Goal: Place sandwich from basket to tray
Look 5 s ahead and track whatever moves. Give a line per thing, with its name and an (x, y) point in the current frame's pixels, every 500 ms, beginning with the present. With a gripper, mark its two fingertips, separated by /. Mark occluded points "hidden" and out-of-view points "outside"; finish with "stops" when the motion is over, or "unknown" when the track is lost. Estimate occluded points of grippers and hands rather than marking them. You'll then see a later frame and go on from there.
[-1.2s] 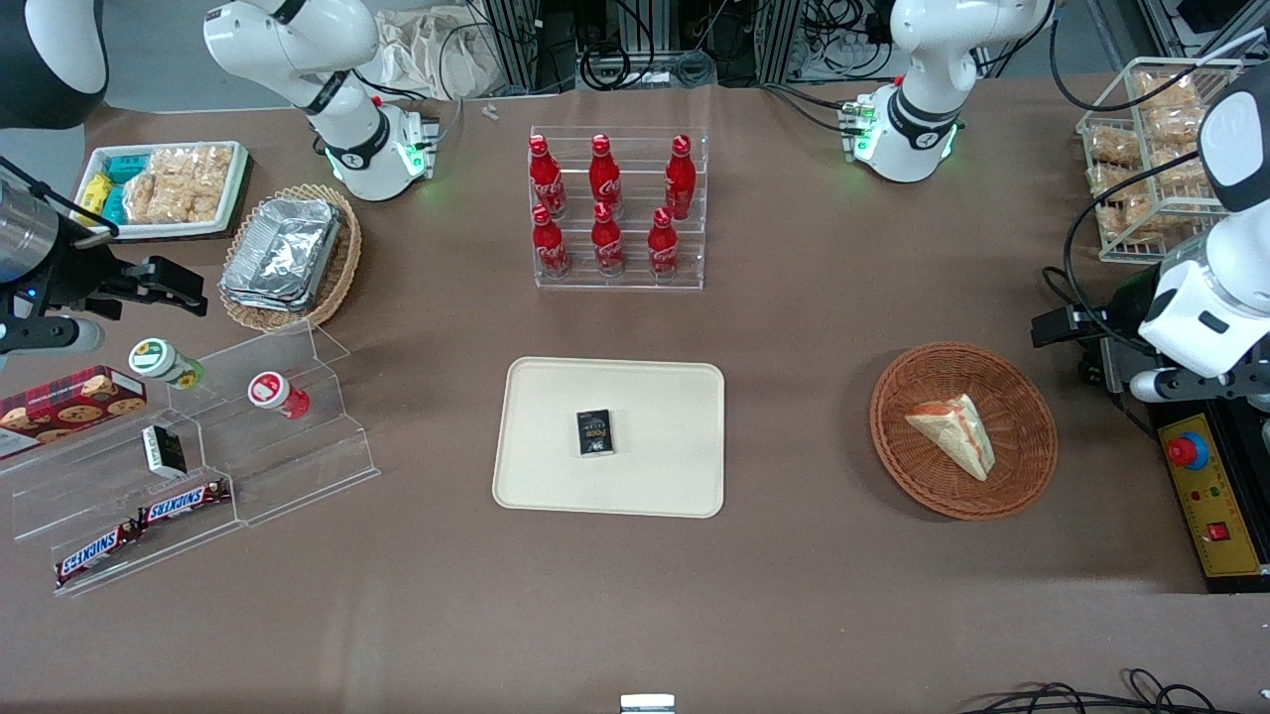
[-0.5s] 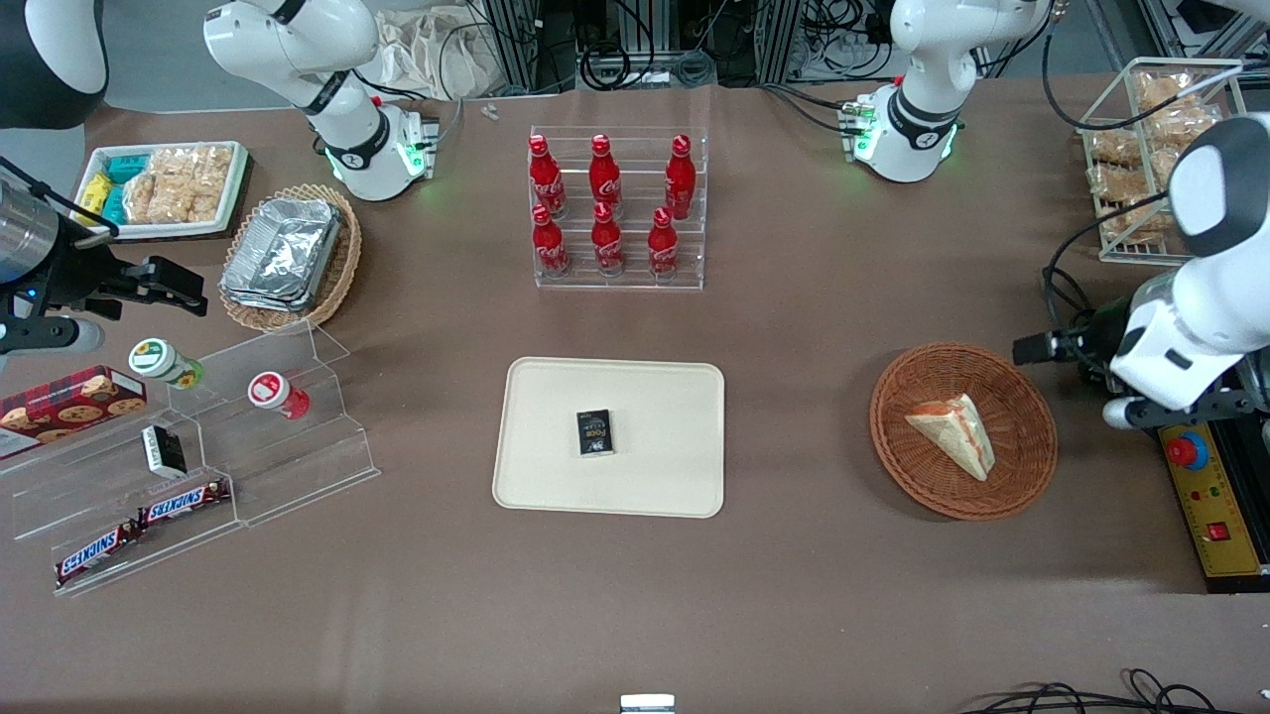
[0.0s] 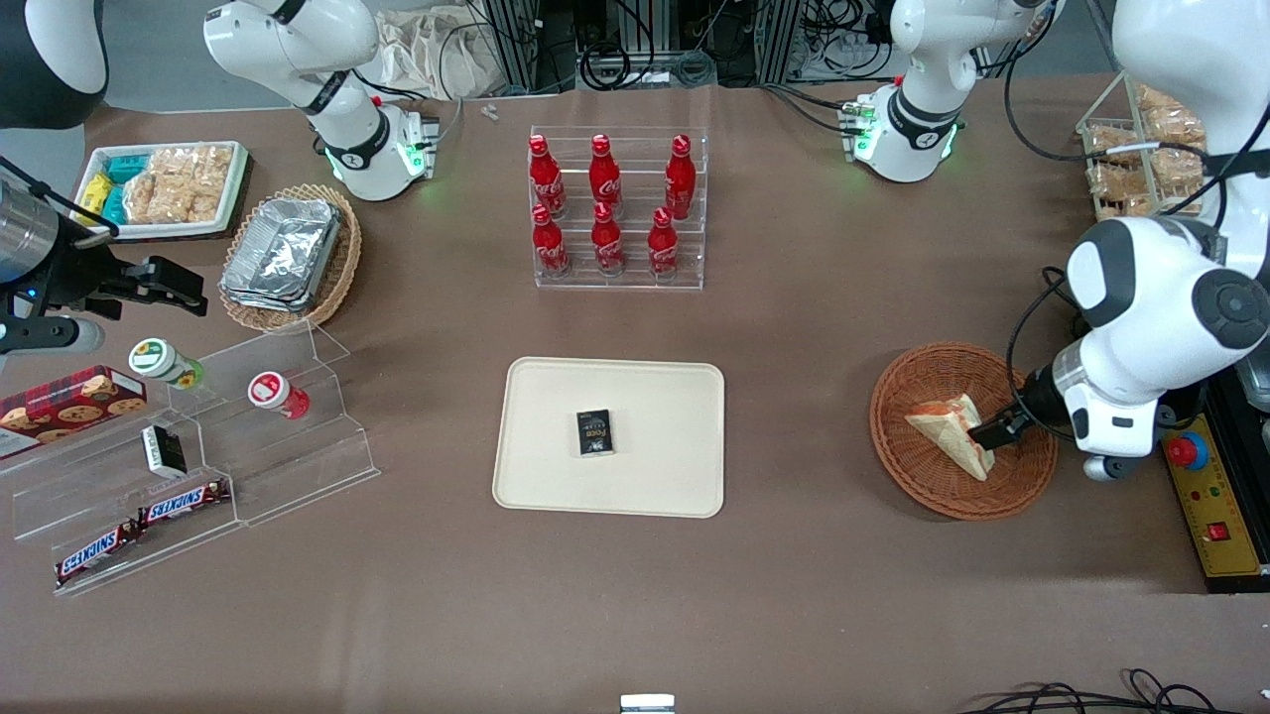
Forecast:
wrapped triangular sandwich: (955, 432) (955, 432) (954, 431) (953, 419) (936, 390) (809, 382) (710, 420) (696, 432) stops
gripper: (982, 446)/(1020, 409) (958, 460)/(988, 419) (950, 454)/(972, 424) (957, 425)/(968, 412) (954, 392)/(962, 386) (801, 373)/(811, 372) (709, 398)/(718, 399) (691, 426)/(700, 427) (677, 422)/(710, 424) (681, 426)/(738, 423) (777, 415)/(841, 405)

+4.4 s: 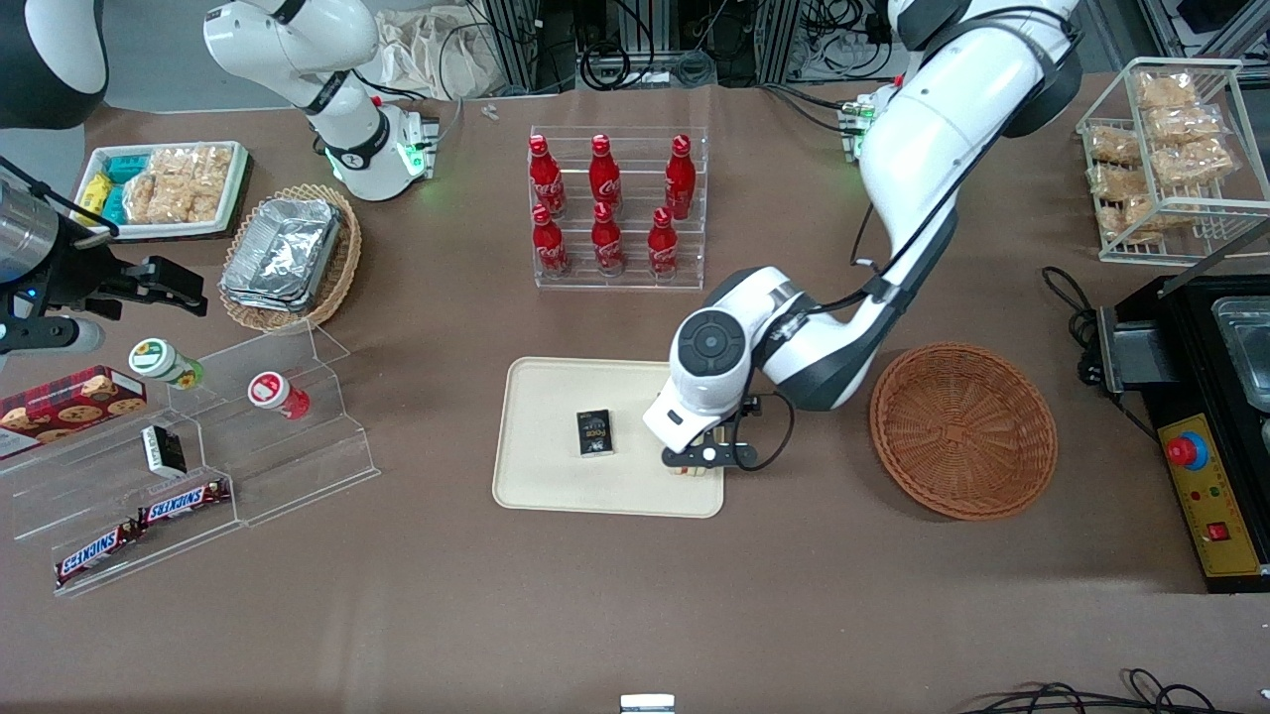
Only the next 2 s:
gripper: (678, 423)/(734, 422) (761, 420)/(825, 409) (868, 383)/(940, 378) (944, 348)/(1020, 337) (985, 339)/(1062, 329)

